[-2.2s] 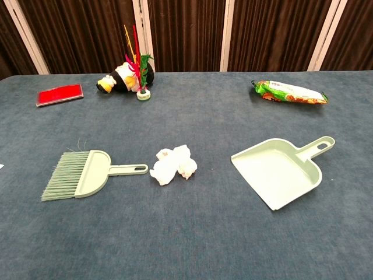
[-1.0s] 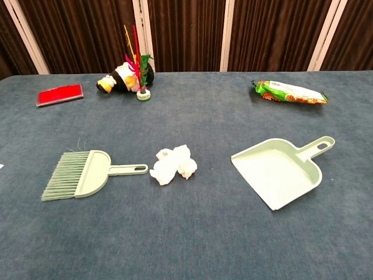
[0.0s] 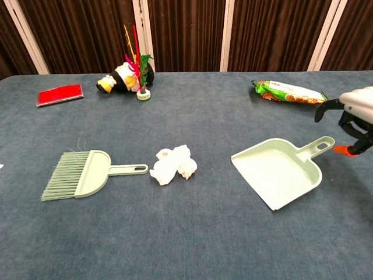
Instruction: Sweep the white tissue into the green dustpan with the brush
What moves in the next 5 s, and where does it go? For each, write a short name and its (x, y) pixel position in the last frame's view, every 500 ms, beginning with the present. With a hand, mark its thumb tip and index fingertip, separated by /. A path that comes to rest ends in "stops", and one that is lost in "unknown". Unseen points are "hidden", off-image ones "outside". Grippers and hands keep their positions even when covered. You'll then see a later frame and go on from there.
green dustpan: (280, 170) (280, 170) (280, 171) (283, 173) (286, 173) (286, 173) (285, 174) (284, 172) (287, 164) (289, 157) (290, 153)
right robot hand: (335, 149)/(316, 121) (332, 154)/(313, 137) (338, 154)/(318, 145) (341, 164)/(320, 156) (349, 171)/(324, 156) (350, 176)/(322, 148) (344, 181)/(327, 160) (341, 174)/(330, 159) (344, 159)/(333, 146) (346, 151)/(335, 138) (346, 147)/(335, 134)

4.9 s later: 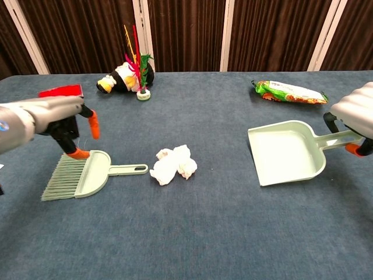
green hand brush: (87, 174) (87, 174) (87, 176) (102, 169) (121, 163) (138, 161) (175, 149) (216, 139) (247, 123) (249, 101) (219, 110)
green dustpan: (291, 152) (287, 157) (288, 157) (283, 161) (273, 160) (264, 153) (261, 150) (263, 154) (262, 158) (263, 160) (264, 162)
crumpled white tissue: (174, 164) (174, 164) (174, 164) (174, 164) (174, 164) (174, 164) (188, 164) (220, 166) (251, 165) (261, 168) (260, 170)
left robot hand: (88, 155)/(96, 137) (122, 174)/(128, 159) (126, 180)/(131, 167) (139, 167)/(142, 154) (156, 156)/(159, 142) (175, 152)/(176, 138) (210, 134)/(208, 120) (244, 117)/(240, 104) (270, 96)/(265, 82) (267, 66)/(263, 54) (225, 46)/(226, 40)
right robot hand: (347, 146)/(336, 133) (343, 150)/(331, 137) (344, 151)/(333, 138) (338, 152)/(327, 138) (328, 149)/(317, 135) (318, 142)/(308, 129) (315, 139)/(305, 126) (316, 142)/(305, 129) (316, 149)/(305, 135) (317, 153)/(307, 139) (319, 150)/(296, 126)

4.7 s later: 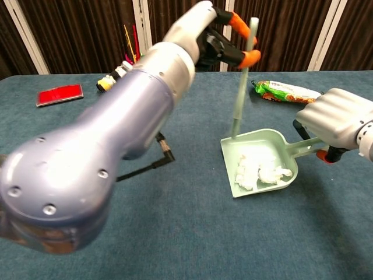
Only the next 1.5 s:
green hand brush: (241, 93) (204, 121) (196, 128) (196, 128)
left robot hand: (259, 55)/(255, 43) (202, 40)/(206, 38) (163, 43)/(168, 42) (44, 97)/(58, 35)
right robot hand: (318, 153)/(308, 139) (320, 148)/(288, 118) (329, 136)/(294, 100) (365, 108)/(340, 73)

